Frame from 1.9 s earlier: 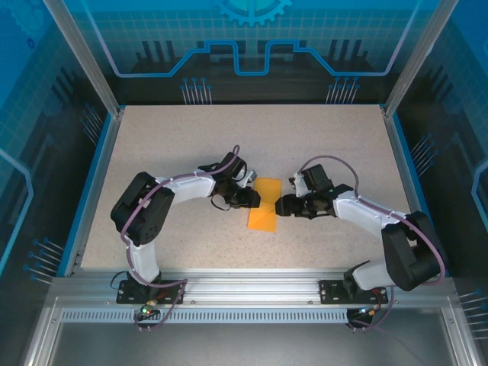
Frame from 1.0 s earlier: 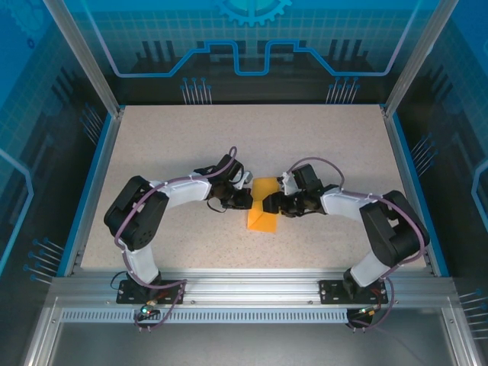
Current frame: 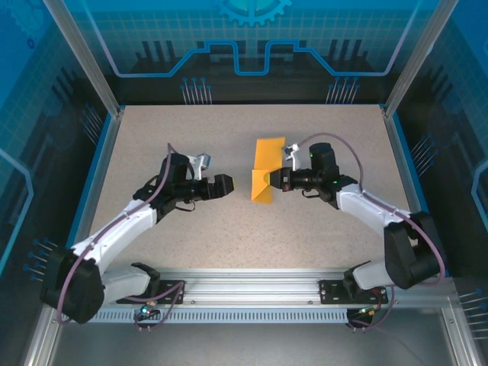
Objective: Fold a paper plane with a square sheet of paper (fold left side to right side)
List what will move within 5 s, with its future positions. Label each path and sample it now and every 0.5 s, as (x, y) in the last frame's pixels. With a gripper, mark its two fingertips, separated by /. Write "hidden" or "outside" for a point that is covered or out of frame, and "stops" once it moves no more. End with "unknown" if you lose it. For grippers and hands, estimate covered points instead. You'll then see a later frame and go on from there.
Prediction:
orange folded paper: (267, 169) (259, 155) (254, 160) (249, 169) (245, 178) (241, 182) (243, 199) (249, 205) (255, 207) stops
robot's left gripper: (216, 189)/(234, 185) (234, 177)/(244, 177) (246, 174)/(250, 175) (247, 174)/(247, 174) (240, 190)/(240, 190) (231, 197)/(231, 197) (238, 209)/(238, 209) (252, 213)/(255, 214) (260, 210)/(273, 214) (231, 197)/(246, 195) (229, 207)/(244, 203)
robot's right gripper: (266, 178)/(266, 178) (261, 167)/(261, 167) (255, 167)/(255, 166) (256, 171)/(256, 169) (285, 177)/(298, 176) (321, 195)/(349, 199) (325, 199)/(353, 204) (319, 204)/(346, 209) (311, 204)/(337, 209) (283, 203)/(303, 205) (259, 185)/(272, 187)

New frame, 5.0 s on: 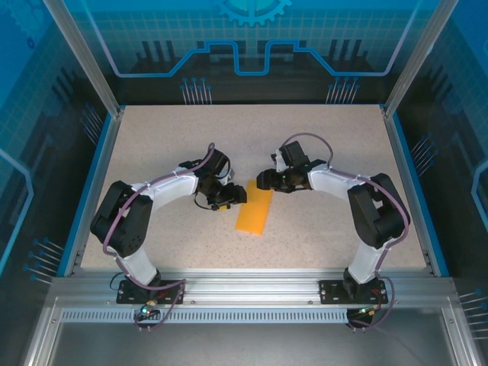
robot's left gripper: (229, 207)/(244, 203) (231, 206)/(245, 202) (234, 209)/(248, 204) (236, 213)/(249, 209) (240, 214)/(249, 211) (241, 213)/(247, 211) (240, 217)/(244, 216) stops
robot's right gripper: (259, 185)/(272, 187) (258, 190)/(269, 191) (258, 189)/(267, 189) (258, 189)/(267, 189) (258, 189)/(267, 189) (258, 189)/(267, 189) (258, 189)/(267, 189) (257, 189)/(267, 189) (260, 184)/(278, 180) (263, 215)/(284, 201) (250, 246)/(265, 222)

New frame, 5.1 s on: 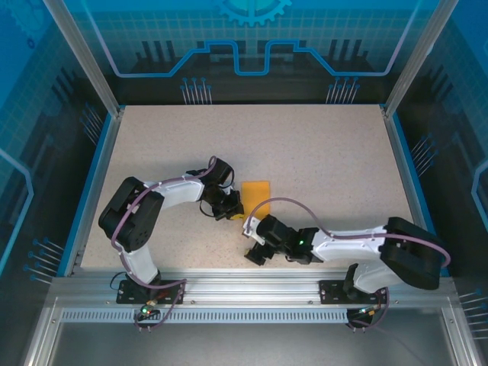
robot's left gripper: (242, 217)/(242, 216) (242, 217)/(242, 217) (242, 217)/(243, 217) (241, 219)/(242, 219) (236, 204)/(240, 202) (254, 195)/(255, 195) (255, 203)/(256, 203) stops
robot's right gripper: (249, 249)/(262, 225) (240, 239)/(251, 219) (243, 231)/(248, 222) (246, 227)/(246, 227) (246, 228)/(246, 228) (246, 228)/(246, 228) (248, 225)/(248, 225) (256, 220)/(256, 220) (261, 216)/(261, 216) stops

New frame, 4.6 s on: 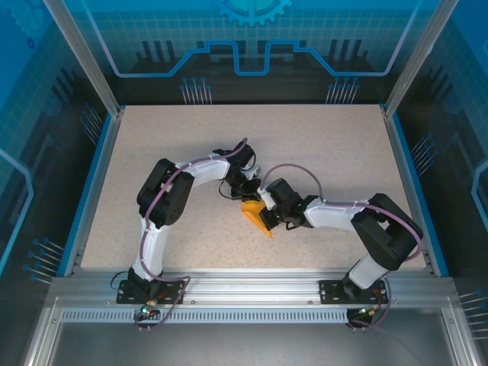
robot's left gripper: (257, 203)/(258, 203) (258, 203)/(258, 203) (258, 203)/(258, 203) (257, 203)/(258, 203) (249, 192)/(255, 192) (244, 205)/(245, 205) (249, 210)/(250, 210) (249, 214)/(250, 213) stops

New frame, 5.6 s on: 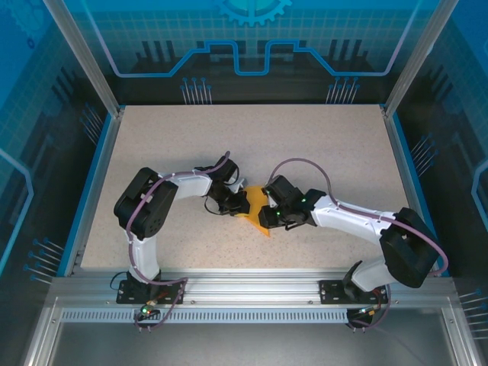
robot's right gripper: (262, 220)/(267, 220) (259, 220)/(259, 220) (254, 219)/(254, 219) (252, 223)/(252, 223) (252, 225)/(252, 225) (256, 227)/(256, 227) (258, 229)/(258, 229) (261, 230)/(261, 230) (268, 234)/(268, 234) (272, 238)/(272, 238) (262, 226)/(262, 226)

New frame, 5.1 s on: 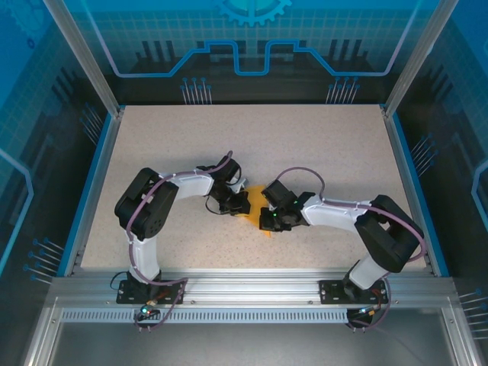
robot's left gripper: (247, 215)/(248, 215) (245, 213)/(248, 213) (247, 216)/(248, 216) (254, 223)/(255, 223) (254, 223)/(255, 223) (254, 223)/(254, 223) (251, 220)/(251, 220) (245, 215)/(245, 215) (242, 213)/(243, 213) (228, 201)/(231, 201) (219, 205)/(229, 202)
robot's right gripper: (263, 226)/(263, 226) (265, 230)/(265, 230) (266, 230)/(266, 230) (266, 230)/(266, 230) (266, 230)/(266, 230) (266, 230)/(266, 230) (266, 230)/(266, 230) (266, 230)/(266, 230) (266, 229)/(266, 229) (265, 229)/(265, 229) (266, 212)/(277, 211)

